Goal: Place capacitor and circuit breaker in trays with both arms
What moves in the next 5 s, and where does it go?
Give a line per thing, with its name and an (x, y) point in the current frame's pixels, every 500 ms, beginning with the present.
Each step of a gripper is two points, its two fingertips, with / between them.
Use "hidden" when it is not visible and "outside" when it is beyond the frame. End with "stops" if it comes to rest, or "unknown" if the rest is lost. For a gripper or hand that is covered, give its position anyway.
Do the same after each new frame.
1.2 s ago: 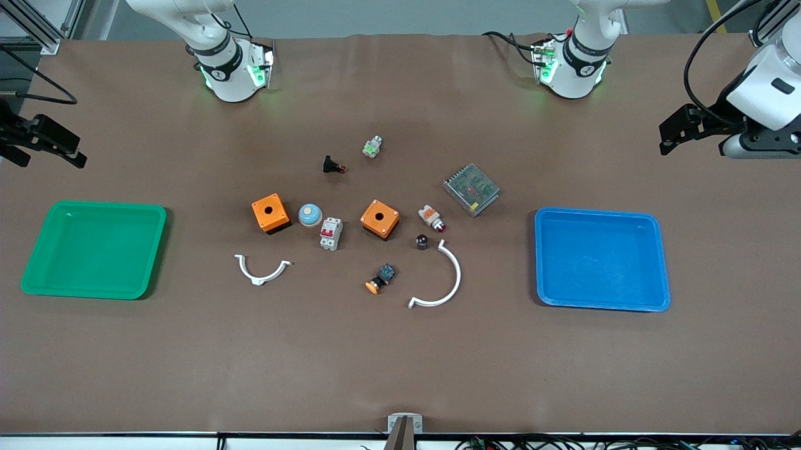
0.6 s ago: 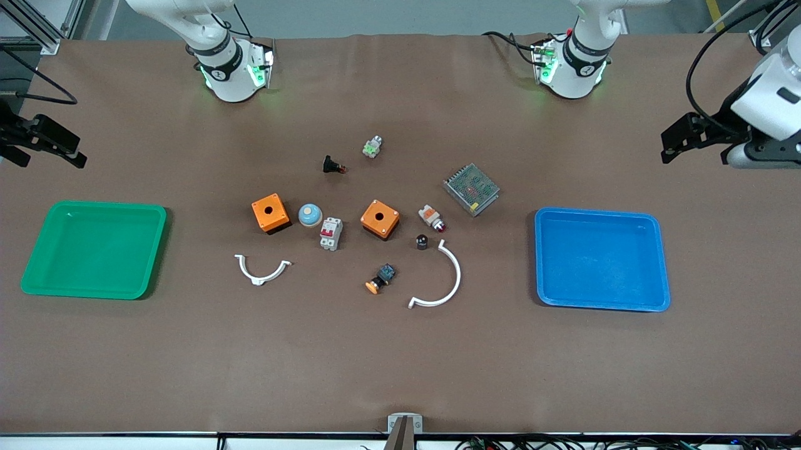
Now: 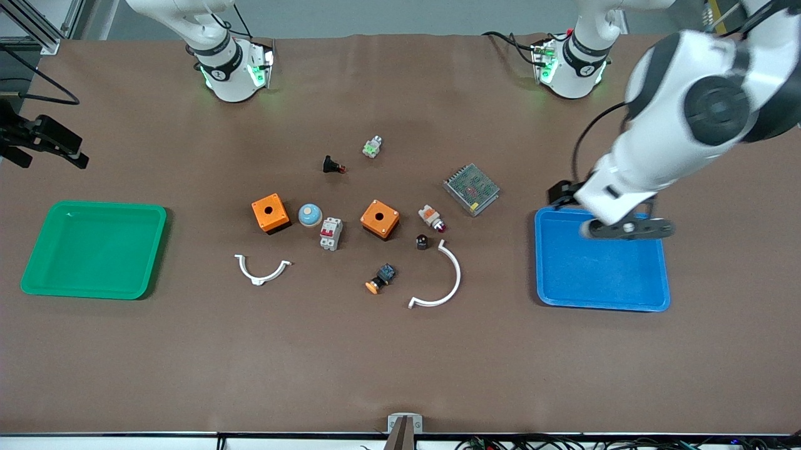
small black cylindrical capacitor: (422, 241) (422, 241) hidden hidden hidden hidden hidden (483, 278) (552, 283) (580, 277) (583, 272)
white circuit breaker with red switch: (330, 234) (330, 234) (330, 234) (330, 234) (330, 234) (330, 234) (330, 234) (330, 234) (324, 231) (255, 228) (163, 233)
robot's left gripper: (556, 207)/(602, 206) (469, 228)/(506, 221) (426, 238)/(451, 229) (408, 241)/(429, 233) (410, 242)/(428, 235) (414, 242)/(425, 239) (423, 260)/(434, 255) (492, 292)/(505, 286) (562, 286)/(574, 279) (583, 275)/(594, 269) (586, 269)/(597, 262)
robot's right gripper: (33, 163)/(85, 164) (93, 185)/(143, 181) (167, 213)/(214, 211) (254, 220)/(296, 219) (292, 229)/(328, 230) (305, 237)/(339, 240) (312, 235)/(344, 238) (318, 234)/(337, 236) (321, 232)/(334, 233) (251, 224)/(268, 226) (112, 237)/(130, 238)

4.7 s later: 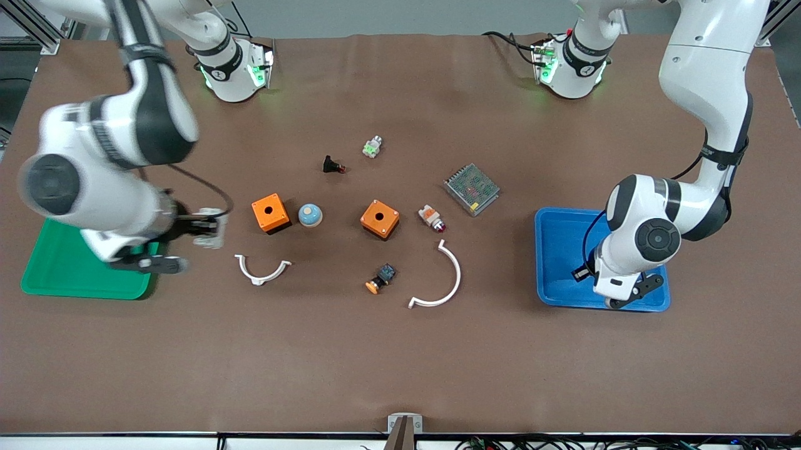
white circuit breaker with red switch: (210, 228) (134, 236) (70, 243) (77, 251) (83, 260) stops
robot's left gripper: (581, 272)/(592, 266) (585, 269)/(598, 261) (596, 285)/(626, 266) (640, 266)/(683, 251) (667, 218)/(721, 212) (692, 182)/(746, 178) (684, 179)/(738, 176) (681, 179)/(735, 177) (680, 179)/(734, 177) (665, 177)/(719, 176) (669, 177)/(723, 177)
robot's right gripper: (193, 231)/(211, 232) (75, 238)/(93, 239) (54, 245)/(70, 245) (61, 254)/(76, 254) (70, 263)/(84, 263) (56, 262)/(83, 262) (9, 218)/(52, 219) (60, 189)/(105, 192) (52, 190)/(98, 192) (25, 190)/(75, 192) (19, 190)/(69, 193)

